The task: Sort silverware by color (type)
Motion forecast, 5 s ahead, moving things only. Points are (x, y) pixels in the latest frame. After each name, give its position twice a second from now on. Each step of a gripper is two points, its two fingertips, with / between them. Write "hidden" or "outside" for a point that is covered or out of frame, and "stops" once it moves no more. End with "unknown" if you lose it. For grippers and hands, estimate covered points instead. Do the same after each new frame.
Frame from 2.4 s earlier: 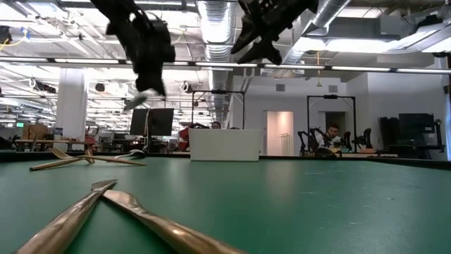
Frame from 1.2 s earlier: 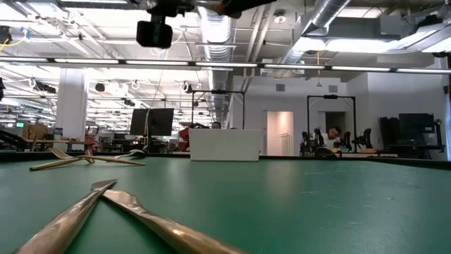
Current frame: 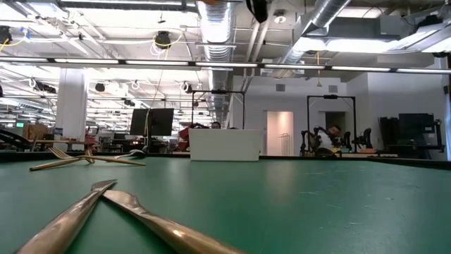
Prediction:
metal spoon: (209, 1) hidden hidden hidden hidden (137, 21) hidden hidden hidden hidden hidden
robot's left gripper: outside outside outside outside outside outside (21, 15)/(21, 15) outside outside (83, 67)/(97, 62) (133, 96)/(144, 95)
robot's right gripper: outside outside outside outside outside outside (204, 19)/(211, 34) (208, 29)/(216, 43) (222, 44)/(231, 58) (221, 32)/(229, 49) (224, 45)/(233, 59)

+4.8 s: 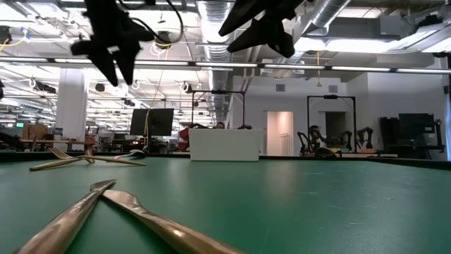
silver spoon: (131, 155) (131, 155) (132, 155) (135, 143) (141, 110) hidden hidden hidden hidden hidden hidden
robot's left gripper: (117, 86)/(129, 85) (136, 123)/(146, 124) (128, 154)/(138, 158) (134, 156)/(135, 156) (154, 94)/(154, 94) (154, 28)/(154, 28) outside outside outside outside (48, 63)/(50, 58)
robot's right gripper: (221, 34)/(230, 50) (224, 56)/(233, 69) (226, 66)/(234, 78) (228, 65)/(236, 77) (240, 32)/(247, 46) (265, 7)/(272, 25) outside/(271, 9) outside/(251, 8) outside/(235, 14) (207, 26)/(229, 57) (147, 48)/(179, 71)

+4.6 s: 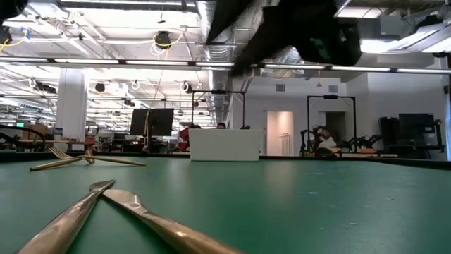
gold fork: (97, 158) (97, 158) (98, 156) (106, 146) (115, 136) (147, 67) (148, 19) (148, 6) (149, 2) hidden hidden
robot's left gripper: outside (61, 71)/(62, 68) (102, 134)/(101, 134) (101, 167)/(100, 168) (114, 156)/(113, 157) (159, 63)/(159, 63) (151, 26)/(150, 27) (156, 1)/(155, 3) outside outside outside
robot's right gripper: (209, 44)/(233, 73) (143, 23)/(173, 47) outside outside outside/(301, 8) outside/(281, 9) outside outside outside (194, 5)/(196, 8) outside

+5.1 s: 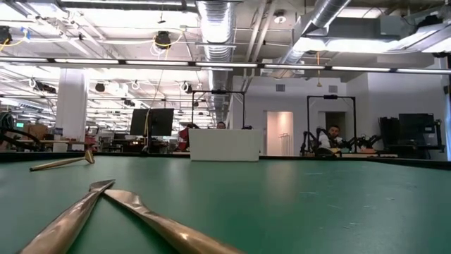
gold fork: (66, 162) (66, 162) (66, 162) (66, 162) (66, 162) (66, 162) (131, 107) (140, 69) (148, 32) (155, 3) hidden
robot's left gripper: outside (164, 24)/(168, 18) (149, 57)/(154, 53) (124, 114)/(133, 113) (86, 151)/(97, 153) (73, 169)/(79, 170) (137, 117)/(137, 117) outside outside outside outside
robot's right gripper: outside outside outside outside outside outside/(432, 5) outside outside outside outside outside

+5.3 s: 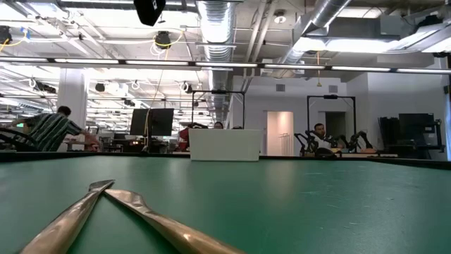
copper knife: (169, 228) (169, 228) (169, 228) (169, 228) (169, 228) (173, 228) (208, 206) (234, 170) (221, 180) (224, 180) (246, 178)
robot's left gripper: outside outside outside outside (201, 22)/(154, 10) (193, 216)/(113, 241) (186, 189)/(185, 190) outside outside outside (96, 34)/(91, 15)
robot's right gripper: outside outside outside outside outside outside outside outside (217, 76)/(242, 96) (225, 172)/(245, 175) (252, 176)/(253, 176)

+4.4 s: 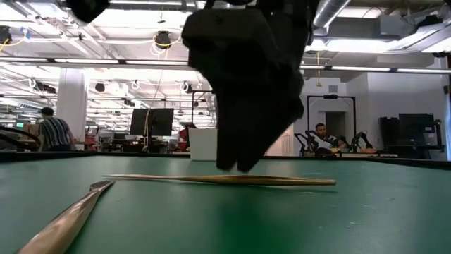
copper knife: (221, 180) (243, 179) (265, 177) (269, 177) (275, 178) (260, 177) (249, 176) (250, 176) (247, 176) (244, 176) (248, 176)
robot's left gripper: outside (95, 35)/(91, 17) (122, 39)/(120, 24) (136, 55)/(136, 42) (139, 50)/(140, 36) (145, 48)/(146, 35) (148, 49)/(149, 37) (145, 49)/(146, 36) (147, 50)/(147, 37) (147, 49)/(147, 36) (176, 80)/(177, 68)
robot's right gripper: (222, 163)/(243, 167) (249, 184)/(251, 185) (229, 81)/(229, 81) (229, 146)/(245, 149) (256, 199)/(257, 199) (246, 85)/(246, 85) (252, 89)/(263, 95) (272, 185)/(284, 185) (281, 174)/(281, 174) (244, 54)/(244, 54) (255, 54)/(258, 55)

